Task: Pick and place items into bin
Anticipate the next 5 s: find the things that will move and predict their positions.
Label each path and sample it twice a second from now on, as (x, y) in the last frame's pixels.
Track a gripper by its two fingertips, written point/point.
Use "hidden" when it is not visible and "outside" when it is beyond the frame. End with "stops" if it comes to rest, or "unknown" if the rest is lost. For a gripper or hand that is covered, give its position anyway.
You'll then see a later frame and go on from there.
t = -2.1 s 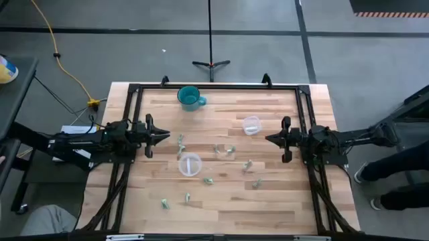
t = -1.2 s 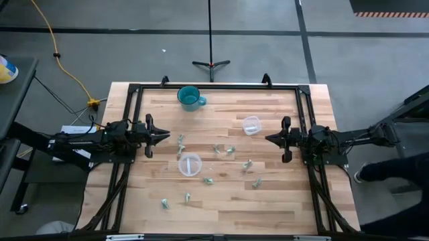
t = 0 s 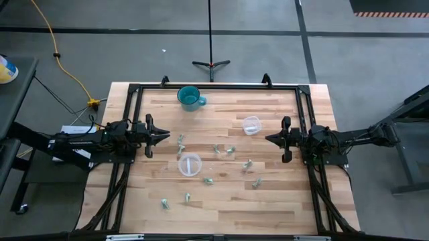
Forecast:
robot's right gripper: (265, 138)/(265, 138) (265, 138)/(265, 138) (265, 138)/(265, 138) (266, 136)/(266, 136) (266, 134)/(266, 134) (265, 141)/(265, 135) (255, 158)/(252, 147) (249, 167)/(247, 159) (249, 167)/(247, 160) (247, 165)/(246, 162) (246, 136)/(246, 136)

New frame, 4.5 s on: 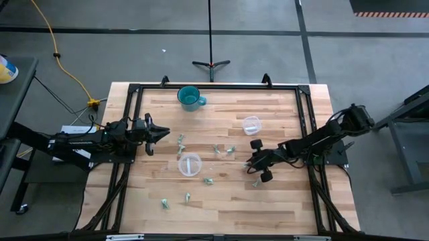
green wrapped candy: (248, 165) hidden hidden hidden hidden hidden (250, 129) (250, 129) (250, 129) (250, 129) hidden
robot's right gripper: (247, 165)/(246, 162) (246, 134)/(246, 134) (250, 123)/(250, 123) (248, 124)/(250, 119) (240, 151)/(239, 142) (235, 156)/(234, 148) (232, 154)/(231, 146) (233, 152)/(233, 148) (235, 134)/(235, 134) (255, 123)/(255, 123) (249, 129)/(251, 124)

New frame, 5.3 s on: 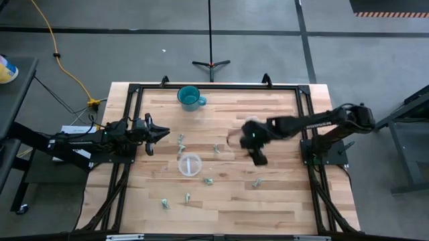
green wrapped candy: (257, 183) hidden (257, 183) hidden hidden hidden hidden hidden (249, 123) stops
robot's right gripper: (244, 158)/(242, 151) (259, 184)/(254, 176) (261, 185)/(256, 177) (259, 185)/(256, 179) (257, 185)/(254, 181) (247, 170)/(246, 169) (245, 132)/(245, 132) (250, 125)/(251, 121) (223, 152)/(222, 144) (219, 159)/(217, 149) (218, 157)/(215, 147)

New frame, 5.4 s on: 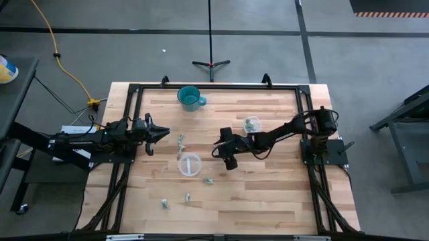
green wrapped candy: (217, 149) (217, 150) (217, 150) (217, 150) (217, 150) (217, 150) hidden hidden hidden hidden (251, 127)
robot's right gripper: (216, 155)/(214, 145) (217, 156)/(215, 146) (217, 155)/(216, 149) (217, 156)/(216, 148) (215, 156)/(214, 146) (217, 155)/(216, 150) (223, 140)/(223, 139) (248, 125)/(248, 124) (244, 128)/(246, 121) (250, 137)/(251, 134) (268, 138)/(268, 138)

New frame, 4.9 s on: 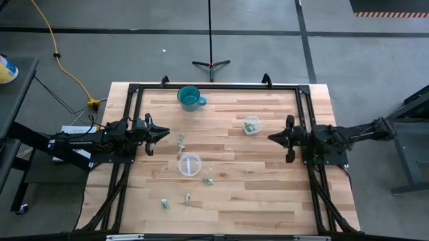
robot's left gripper: (169, 129)/(170, 133) (169, 129)/(170, 132) (165, 120)/(165, 132) (180, 123)/(178, 138) (199, 134)/(199, 146) (179, 168)/(183, 177) (159, 194)/(169, 199) (162, 200)/(172, 205) (162, 199)/(171, 203) (160, 202)/(170, 205) (161, 204)/(169, 208)

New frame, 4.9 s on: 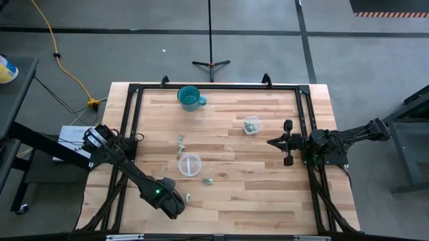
robot's left gripper: (160, 203)/(169, 207) (169, 199)/(170, 200) (185, 173)/(186, 174) (189, 160)/(192, 164) (194, 184)/(197, 193) (189, 193)/(193, 202) (188, 193)/(194, 201) (186, 195)/(191, 203) (181, 194)/(187, 202) (185, 196)/(186, 199) (192, 177)/(193, 178)

